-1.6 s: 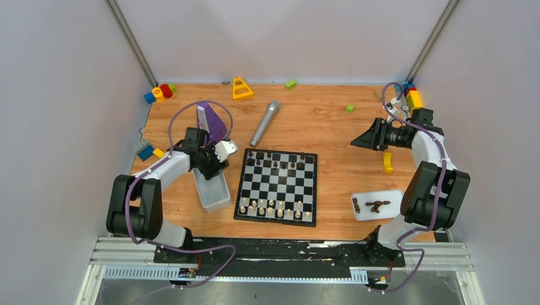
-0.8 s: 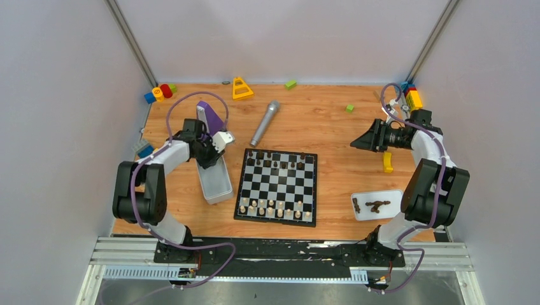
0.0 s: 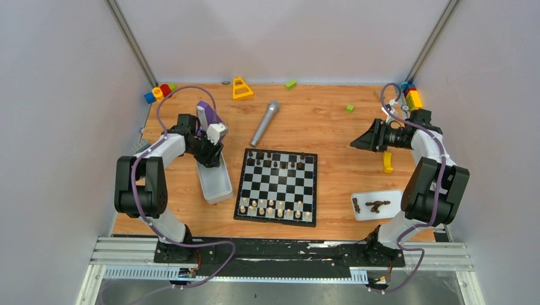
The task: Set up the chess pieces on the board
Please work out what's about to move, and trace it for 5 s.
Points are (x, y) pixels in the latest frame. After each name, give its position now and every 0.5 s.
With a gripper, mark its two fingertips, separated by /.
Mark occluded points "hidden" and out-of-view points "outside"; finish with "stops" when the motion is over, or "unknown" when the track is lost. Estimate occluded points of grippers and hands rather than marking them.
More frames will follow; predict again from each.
robot's left gripper: (213, 159)/(220, 165) (215, 160)/(223, 165) (217, 157)/(223, 160) (217, 160)/(219, 161) (215, 156)/(221, 159) (218, 156)/(225, 159) (219, 154)/(222, 156) (217, 154)/(218, 155) (220, 160)/(221, 161) (253, 154)/(253, 155) (269, 155)/(270, 157)
robot's right gripper: (351, 144)/(356, 145) (351, 144)/(356, 145) (351, 144)/(356, 146) (351, 144)/(356, 146) (351, 145)/(356, 147) (351, 145)/(355, 147) (351, 145)/(355, 147) (351, 145)/(356, 147) (340, 146)/(344, 146) (299, 150)/(300, 146) (298, 146)/(298, 143)

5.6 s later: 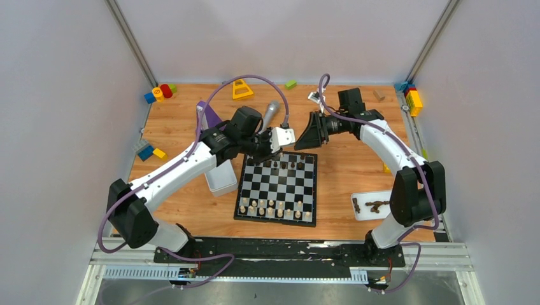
robot's left gripper: (279, 156)/(279, 158) (283, 153)/(284, 155) (284, 154)/(284, 156) (280, 141)/(285, 162) (285, 130)/(289, 156) (299, 138)/(298, 157) (300, 142)/(300, 154) (301, 143)/(301, 153) (301, 144)/(301, 149) (300, 145)/(300, 145) (289, 166)/(289, 166)
robot's right gripper: (294, 148)/(294, 146) (285, 154)/(286, 153) (284, 154)/(284, 154) (287, 153)/(287, 152) (302, 140)/(302, 139) (303, 142)/(303, 142) (303, 144)/(303, 143) (303, 144)/(303, 143) (303, 145)/(303, 144) (304, 145)/(304, 143) (348, 133)/(350, 130)

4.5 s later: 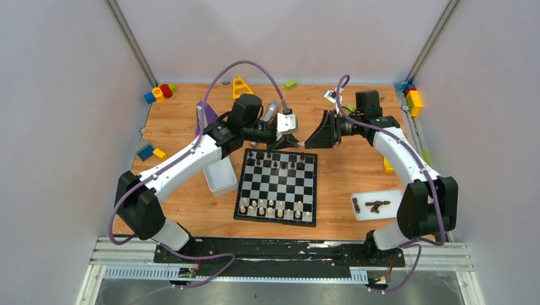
robot's left gripper: (298, 145)/(298, 145) (290, 167)/(290, 167) (299, 181)/(299, 181) (305, 197)/(305, 197) (305, 202)/(305, 202) (307, 204)/(307, 204) (306, 207)/(306, 207) (307, 206)/(306, 208) (309, 203)/(307, 209) (310, 196)/(305, 207) (305, 185)/(301, 201)
robot's right gripper: (306, 145)/(305, 142) (350, 133)/(353, 130) (367, 135)/(371, 133) (375, 135)/(380, 134) stops

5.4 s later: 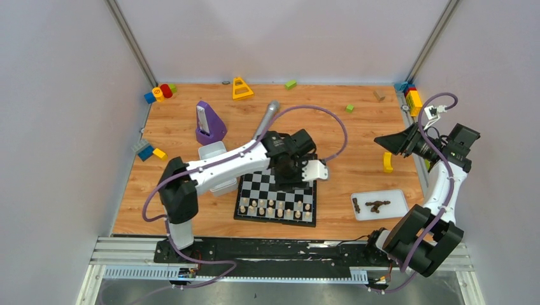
robot's left gripper: (287, 176)/(286, 191) (216, 154)/(224, 164) (214, 155)/(219, 165) (220, 153)/(224, 164) (222, 155)/(224, 161) (222, 158)/(222, 158) (219, 145)/(219, 145) (269, 149)/(269, 149) (287, 154)/(287, 154) stops
robot's right gripper: (375, 138)/(379, 137) (375, 138)/(379, 137) (375, 138)/(378, 137) (375, 138)/(379, 137) (375, 138)/(378, 137) (375, 138)/(378, 137) (363, 139)/(367, 137) (315, 146)/(316, 140) (295, 151)/(296, 146) (289, 152)/(290, 148) (288, 151)/(288, 150)

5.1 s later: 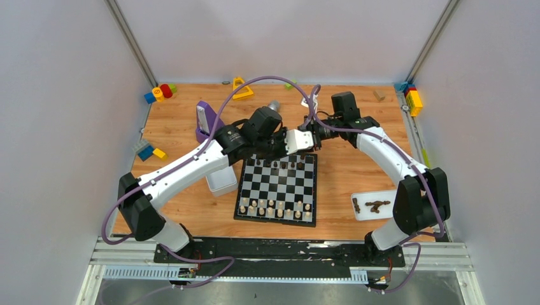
robot's left gripper: (286, 151)/(287, 156) (281, 130)/(284, 145) (294, 141)/(293, 158) (298, 139)/(298, 151) (299, 145)/(298, 147) (292, 151)/(292, 151) (284, 178)/(284, 178) (290, 197)/(290, 197) (288, 205)/(288, 205) stops
robot's right gripper: (288, 151)/(289, 150) (299, 143)/(300, 141) (300, 144)/(300, 142) (300, 144)/(300, 143) (300, 144)/(300, 143) (305, 141)/(306, 136) (353, 136)/(358, 132) (367, 139)/(371, 137) stops

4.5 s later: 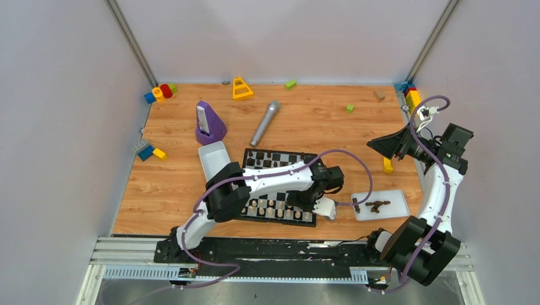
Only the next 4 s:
robot's left gripper: (288, 205)/(288, 205) (289, 204)/(289, 205) (290, 202)/(289, 206) (292, 200)/(290, 205) (278, 176)/(277, 182) (221, 127)/(233, 144) (171, 116)/(198, 125) (164, 125)/(193, 129) (169, 134)/(196, 138)
robot's right gripper: (368, 142)/(371, 140) (367, 143)/(371, 140) (367, 143)/(371, 140) (367, 143)/(370, 141) (351, 151)/(356, 148) (339, 162)/(346, 157) (342, 147)/(356, 138) (349, 143)/(372, 136) (354, 143)/(378, 138)

